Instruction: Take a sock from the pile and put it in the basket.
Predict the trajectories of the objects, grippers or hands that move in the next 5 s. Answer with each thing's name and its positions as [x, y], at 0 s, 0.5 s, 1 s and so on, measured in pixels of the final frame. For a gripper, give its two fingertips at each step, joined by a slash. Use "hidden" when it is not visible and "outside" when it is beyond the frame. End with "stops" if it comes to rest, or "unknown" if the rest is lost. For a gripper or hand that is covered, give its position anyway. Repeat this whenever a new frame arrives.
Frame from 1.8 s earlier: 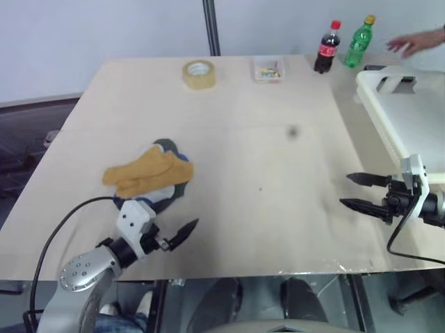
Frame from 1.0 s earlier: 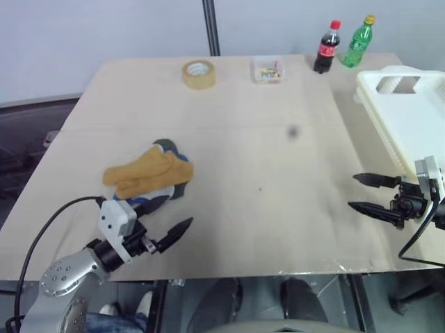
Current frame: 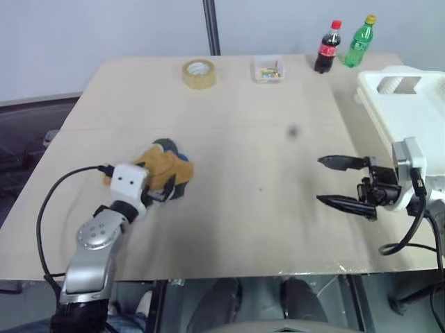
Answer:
mustard yellow sock: [140, 167] [140, 167] [216, 162] [256, 166] [264, 170] [264, 170] [266, 170] [276, 171] [287, 173] stops
mustard yellow sock: [156, 177] [156, 177] [167, 176] [171, 175] [172, 174] [171, 173] [172, 172] [187, 172] [202, 173] [167, 170] [144, 170]
light gray sock: [153, 175] [153, 175] [163, 175] [167, 174] [168, 174] [168, 173] [170, 173] [187, 172] [205, 171] [169, 170] [141, 170]
blue sock: [150, 180] [150, 180] [159, 180] [162, 179] [164, 178] [163, 177] [165, 177] [181, 176] [197, 175] [161, 174] [135, 175]
dark green sock: [168, 169] [168, 169] [176, 169] [179, 169] [180, 168] [179, 168] [181, 167] [198, 168] [215, 169] [180, 166] [155, 165]
left gripper: [145, 162]/[175, 174] [154, 164]/[161, 166] [233, 159]/[239, 162] [277, 158]/[291, 167] [249, 156]/[265, 170] [206, 162]/[222, 174] [194, 172]/[206, 178] [208, 177]/[217, 183] [222, 183]/[229, 187] [191, 174]/[197, 176] [172, 167]/[178, 169]
right gripper: [318, 160]/[316, 196] [322, 164]/[318, 199] [322, 162]/[318, 196] [324, 166]/[319, 199] [325, 166]/[318, 199] [323, 164]/[316, 197] [320, 165]/[315, 197] [319, 167]/[312, 199] [317, 169]/[310, 200] [315, 169]/[309, 201] [313, 170]/[307, 201]

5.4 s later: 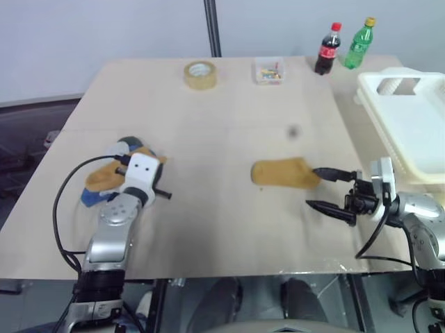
mustard yellow sock: [125, 170] [175, 161] [224, 171] [240, 167] [239, 167] [238, 166] [237, 166] [238, 166] [238, 166] [239, 166] [244, 167]
light gray sock: [120, 170] [129, 169] [131, 169] [130, 169] [128, 170] stops
blue sock: [114, 176] [129, 174] [129, 174] [129, 175] [126, 176] stops
dark green sock: [135, 164] [146, 160] [148, 160] [147, 160] [145, 161] stops
left gripper: [157, 162]/[163, 164] [200, 150]/[206, 152] [247, 163]/[256, 167] [250, 155]/[271, 165] [214, 158]/[233, 165] [197, 165]/[214, 170] [197, 167]/[214, 171] [197, 166]/[216, 171] [197, 166]/[216, 172] [201, 167]/[215, 172] [212, 170]/[220, 172]
right gripper: [312, 171]/[305, 201] [314, 170]/[306, 201] [314, 168]/[305, 198] [314, 168]/[303, 195] [287, 159]/[273, 181] [268, 161]/[259, 170] [266, 168]/[263, 171] [267, 169]/[261, 173] [265, 162]/[259, 165] [263, 161]/[259, 163] [263, 157]/[259, 159]

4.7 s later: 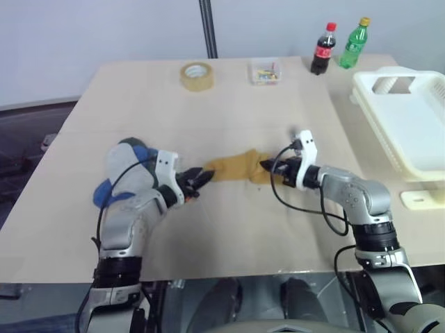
mustard yellow sock: [240, 166] [247, 167] [260, 157] [265, 154] [280, 166] [286, 169] [286, 172] [284, 172] [282, 173] [279, 175] [278, 175]
left gripper: [204, 168]/[215, 171] [217, 172]/[224, 174] [229, 159]/[233, 160] [232, 150]/[235, 151] [247, 164]/[251, 166] [249, 168]/[253, 169] [252, 174]/[258, 176] [250, 173]/[264, 177] [255, 172]/[260, 175] [258, 172]/[260, 174] [255, 162]/[256, 172]
right gripper: [263, 161]/[259, 162] [263, 155]/[259, 157] [286, 152]/[283, 154] [296, 155]/[292, 156] [310, 160]/[307, 162] [317, 169]/[313, 171] [304, 169]/[298, 173] [292, 157]/[279, 169] [286, 169]/[274, 182] [280, 176]/[268, 188] [277, 178]/[264, 191]

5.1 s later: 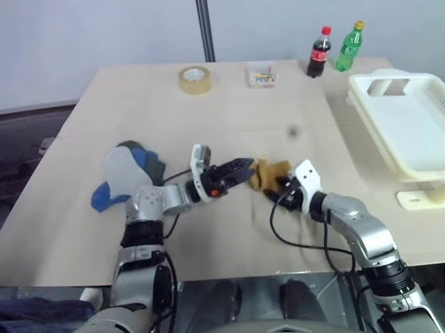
mustard yellow sock: [279, 176] [268, 179] [267, 180] [268, 180] [269, 179] [277, 178] stops
mustard yellow sock: [277, 175] [269, 178] [266, 179] [267, 179] [268, 178] [275, 176] [278, 177] stops
left gripper: [254, 160]/[254, 171] [252, 160]/[249, 170] [245, 189]/[238, 197] [256, 164]/[253, 167] [261, 157]/[258, 161] [277, 147]/[273, 152] [281, 153]/[278, 157] [286, 155]/[284, 159] [287, 157]/[285, 161] [259, 165]/[274, 176] [249, 157]/[265, 177]
right gripper: [276, 178]/[264, 191] [273, 180]/[260, 192] [272, 180]/[260, 193] [271, 181]/[258, 193] [271, 180]/[257, 192] [272, 180]/[257, 190] [287, 174]/[273, 186] [295, 169]/[279, 177] [293, 172]/[275, 180] [291, 175]/[280, 180] [284, 178]/[280, 180]

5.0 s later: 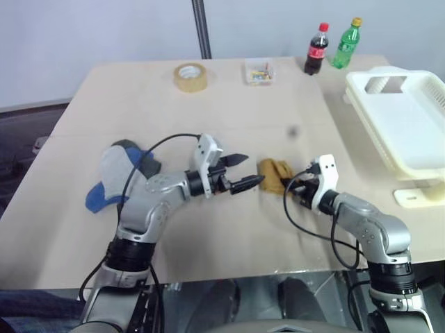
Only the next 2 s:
mustard yellow sock: [280, 178] [321, 121] [415, 113] [420, 144] [418, 143]
mustard yellow sock: [280, 176] [321, 119] [415, 111] [420, 142] [418, 142]
left gripper: [249, 157]/[265, 177] [258, 123]/[275, 151] [262, 115]/[278, 145] [261, 106]/[278, 137] [258, 110]/[276, 140]
right gripper: [284, 178]/[280, 180] [326, 123]/[322, 124] [423, 113]/[420, 117] [413, 132]/[412, 139] [390, 114]/[400, 135]

